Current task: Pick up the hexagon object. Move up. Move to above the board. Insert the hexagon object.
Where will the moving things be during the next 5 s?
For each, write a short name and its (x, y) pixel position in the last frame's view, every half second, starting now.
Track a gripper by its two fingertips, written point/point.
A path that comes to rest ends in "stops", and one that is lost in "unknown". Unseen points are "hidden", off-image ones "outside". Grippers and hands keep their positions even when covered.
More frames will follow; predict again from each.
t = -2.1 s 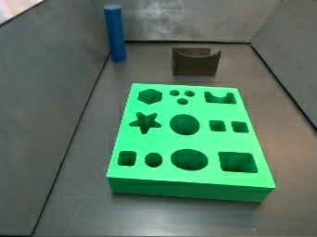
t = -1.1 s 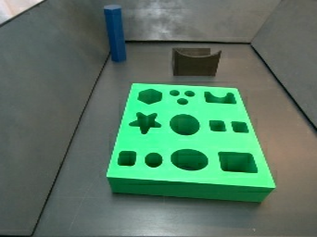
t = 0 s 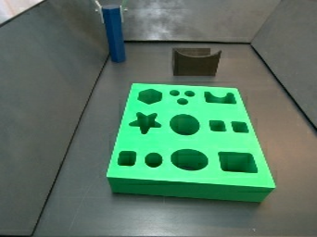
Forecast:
blue hexagonal peg: (114, 33) (115, 32) (116, 30) (114, 18) (113, 7) hidden hidden hidden (120, 2) (133, 9) (146, 15)
gripper: (121, 22)/(108, 23) (121, 21)/(108, 21) (122, 19)/(109, 19) (119, 1)/(105, 1) outside outside outside outside outside outside outside

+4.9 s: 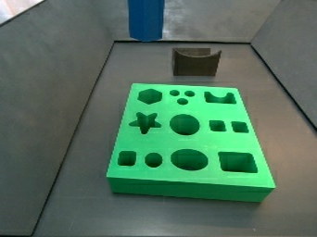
blue hexagonal peg: (146, 15) (146, 15) (145, 15) (144, 16) (141, 18) (133, 25) (130, 33) (136, 43) (144, 53) (141, 63) (135, 72)
green board with shaped holes: (187, 139) (187, 139) (187, 139) (187, 139) (187, 139) (187, 139) (187, 139) (187, 139) (187, 139) (180, 135) (172, 131)
gripper: outside outside outside outside outside outside (144, 1)/outside (148, 21)/(124, 20) (157, 37)/(134, 37) (156, 47)/(135, 47) (145, 64)/(125, 64)

